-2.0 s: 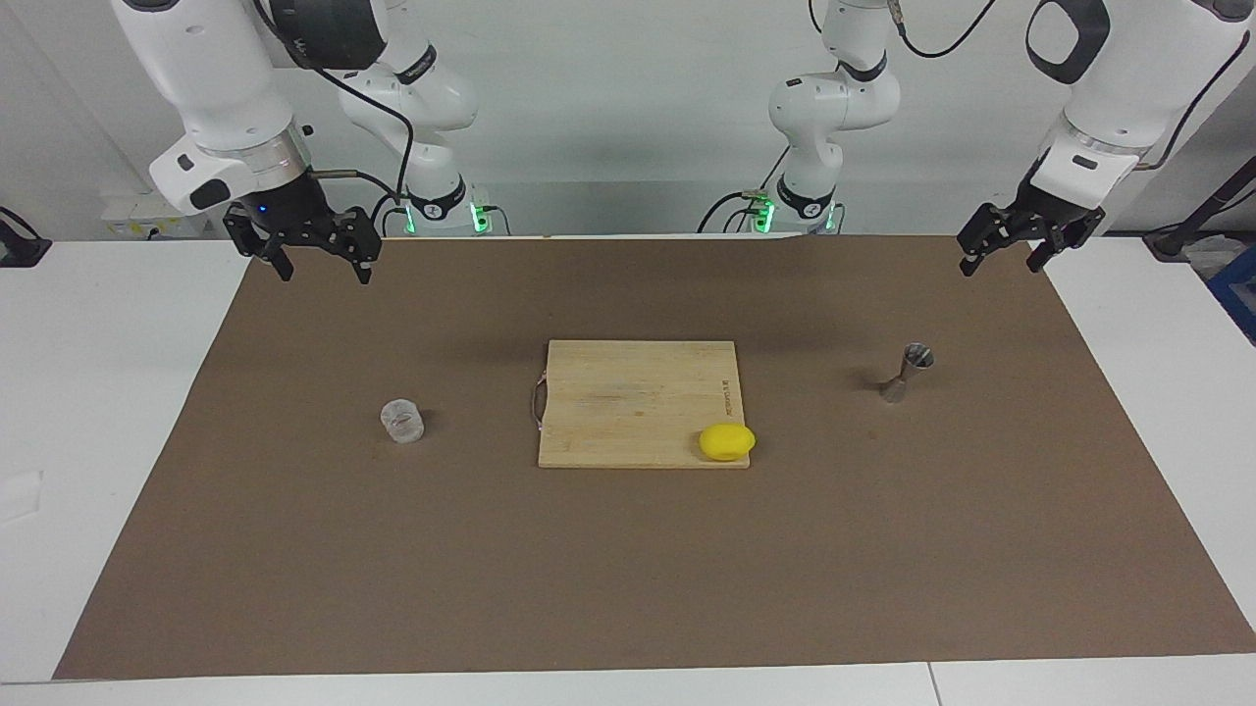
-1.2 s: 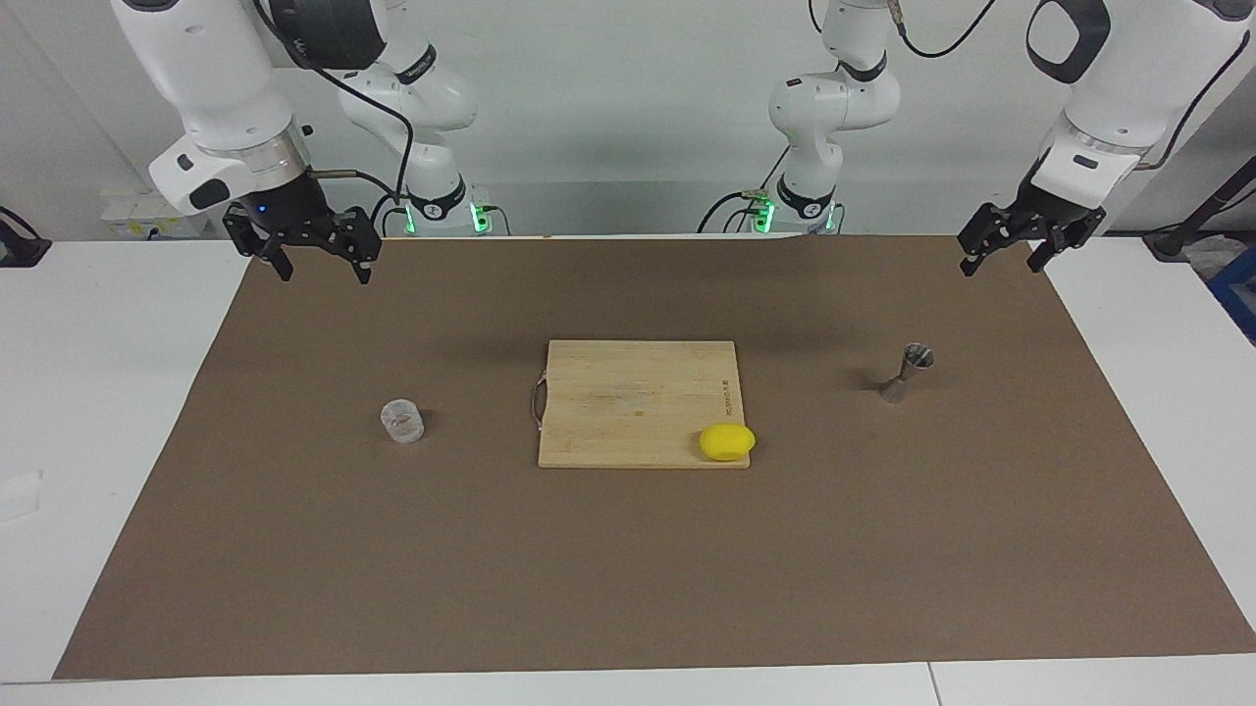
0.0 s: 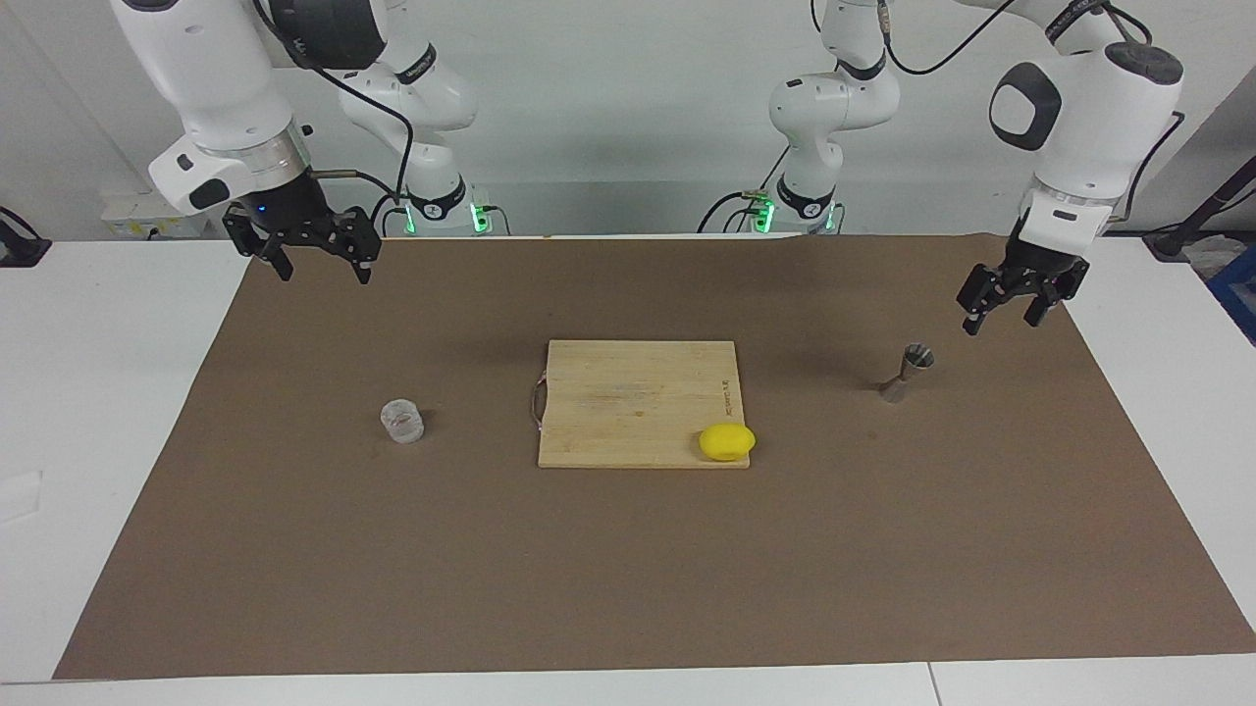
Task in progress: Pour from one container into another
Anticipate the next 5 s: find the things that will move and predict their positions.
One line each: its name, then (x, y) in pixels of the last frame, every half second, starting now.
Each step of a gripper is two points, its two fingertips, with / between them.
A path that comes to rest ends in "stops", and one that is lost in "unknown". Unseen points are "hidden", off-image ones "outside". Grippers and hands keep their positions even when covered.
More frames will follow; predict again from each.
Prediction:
robot's left gripper: (974, 330)/(1031, 322) (962, 376)/(1012, 364) (970, 387)/(1018, 373) (949, 386)/(997, 372) (914, 387)/(971, 378) (884, 375)/(937, 379) (891, 354)/(936, 374) (915, 322)/(955, 363) (919, 295)/(948, 349) (931, 311)/(955, 362) (921, 321)/(948, 362)

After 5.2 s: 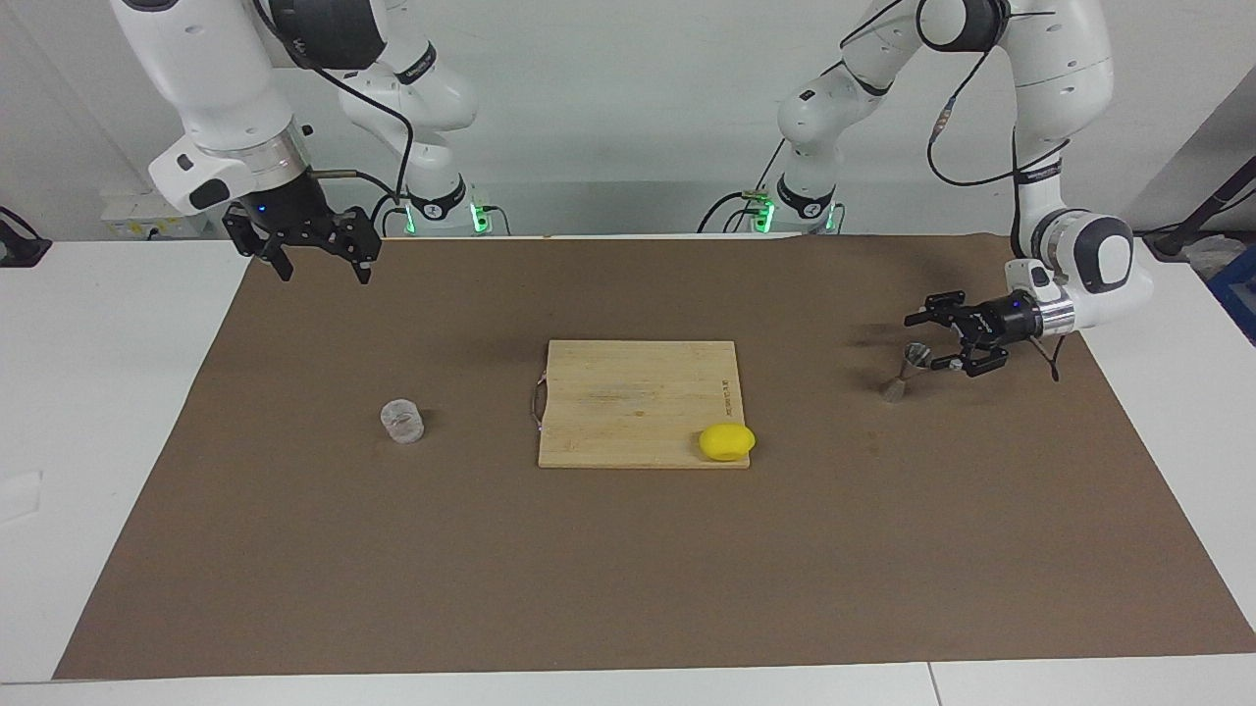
metal jigger: (905, 373) (905, 373) (905, 373) (905, 373) (905, 373) (902, 370) (882, 371) (819, 364) (735, 359) (654, 359) (620, 368)
robot's left gripper: (908, 325)/(934, 365) (897, 333)/(926, 374) (891, 334)/(920, 375) (888, 335)/(915, 374) (894, 346)/(913, 371) (897, 349)/(913, 372) (885, 351)/(899, 375) (818, 342)/(826, 367) (725, 330)/(730, 356) (645, 337)/(652, 363) (606, 347)/(615, 370)

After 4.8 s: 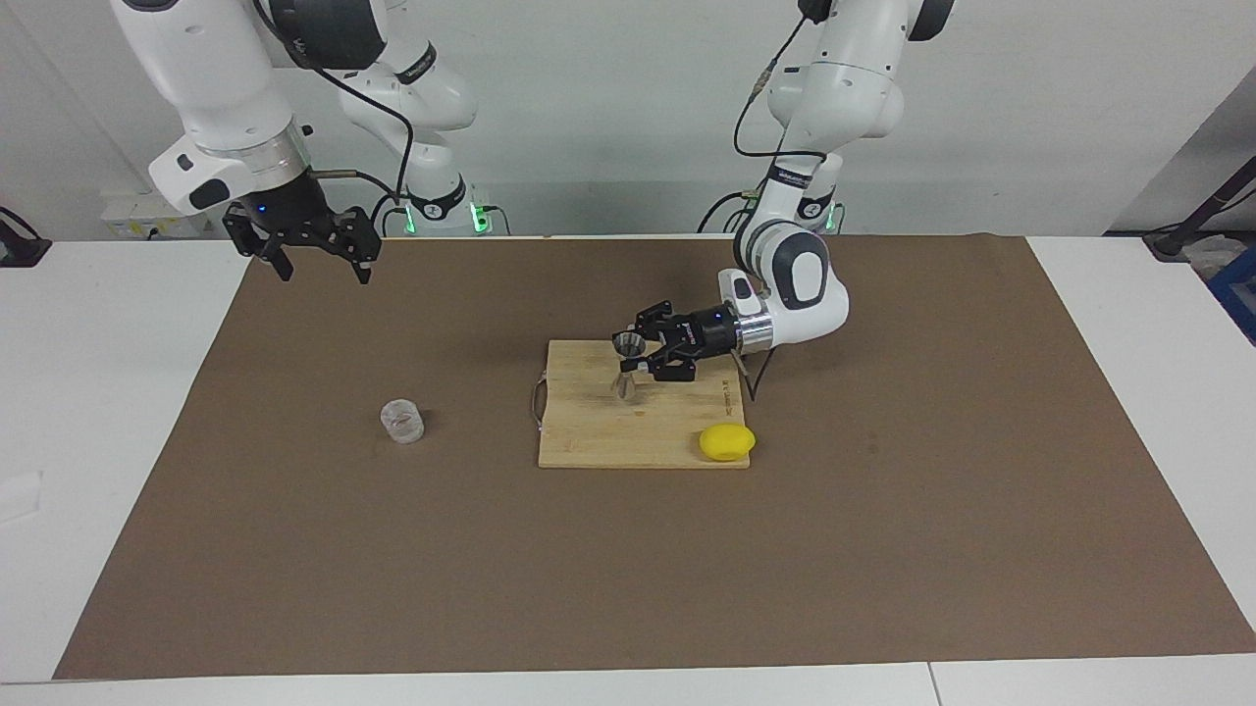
small clear cup: (402, 420) (402, 420) (402, 420) (402, 420) (402, 420) (402, 420) (402, 420) (402, 420) (402, 420) (402, 418) (433, 406)
robot's left gripper: (615, 343)/(623, 367) (599, 350)/(608, 372) (601, 358)/(611, 379) (600, 357)/(611, 382) (636, 370)/(662, 410) (691, 370)/(714, 410) (759, 360)/(775, 397) (858, 347)/(869, 383) (931, 342)/(938, 383) (966, 313)/(977, 362) (950, 286)/(974, 340)
robot's right gripper: (291, 274)/(363, 277) (291, 274)/(363, 277) (291, 274)/(364, 277) (284, 279)/(346, 291) (288, 305)/(314, 337) (317, 360)/(316, 404) (343, 392)/(335, 439) (378, 404)/(374, 450) (402, 404)/(399, 447) (414, 412)/(413, 437) (433, 402)/(432, 427)

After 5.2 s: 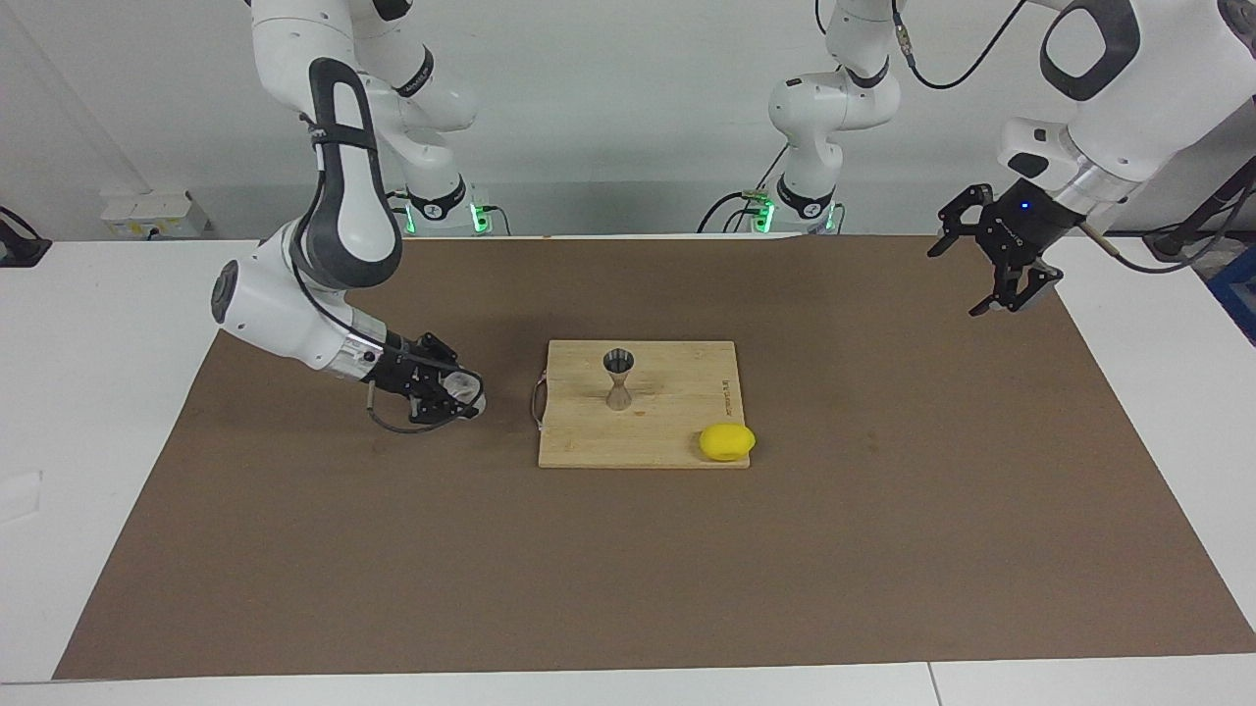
small clear cup: (463, 394) (520, 380) (577, 369) (583, 370) stops
robot's left gripper: (939, 258)/(978, 312) (951, 259)/(1014, 288) (953, 267)/(1014, 273) (942, 260)/(1002, 264) (939, 259)/(1000, 264) (952, 264)/(1014, 266) (967, 269)/(1030, 268) (960, 269)/(1024, 270) (968, 269)/(1033, 267) stops
robot's right gripper: (473, 387)/(473, 413) (530, 374)/(528, 401) (579, 370)/(579, 395) (587, 365)/(594, 387) (580, 364)/(592, 385) (583, 362)/(599, 381) stops

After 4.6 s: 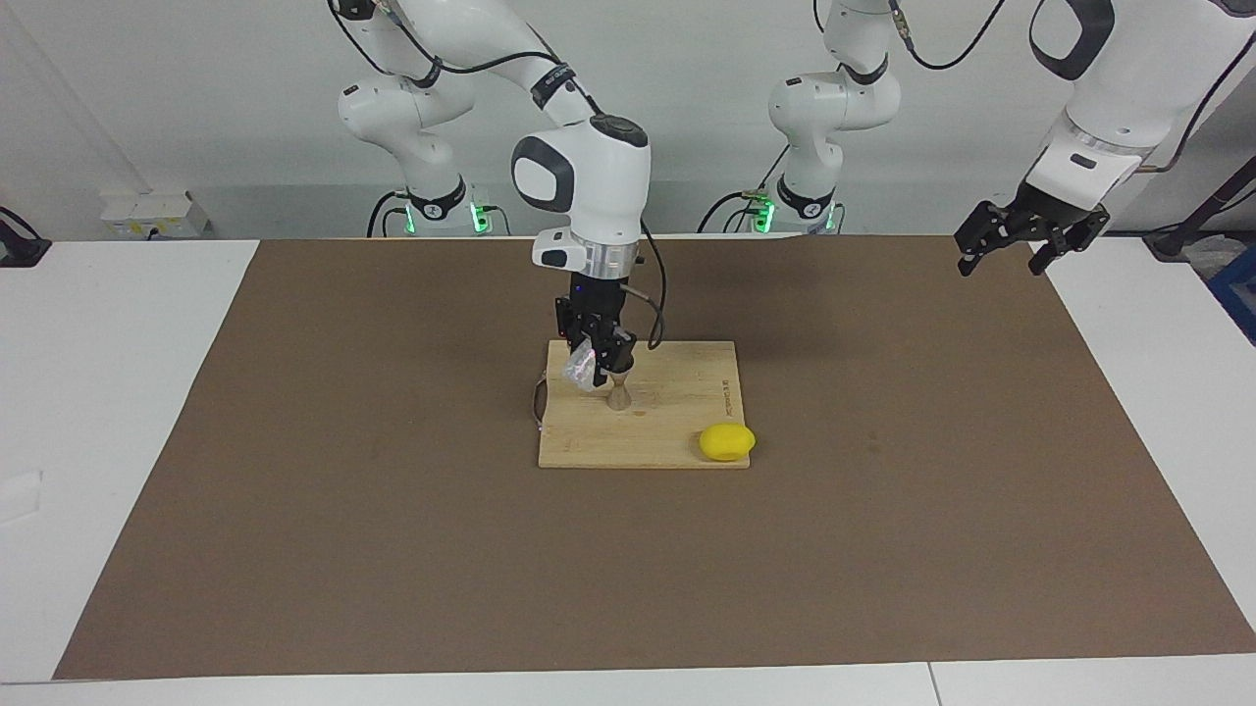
small clear cup: (585, 365) (590, 363) (574, 370) (518, 387) (462, 401) (425, 409) (414, 412) stops
robot's right gripper: (577, 368)/(598, 383) (585, 361)/(603, 379) (578, 364)/(588, 385) (527, 384)/(527, 410) (463, 395)/(460, 421) (432, 405)/(429, 430) (422, 397)/(415, 437) (405, 367)/(400, 411) (408, 344)/(435, 376) (367, 318)/(422, 337) (307, 259)/(375, 272)

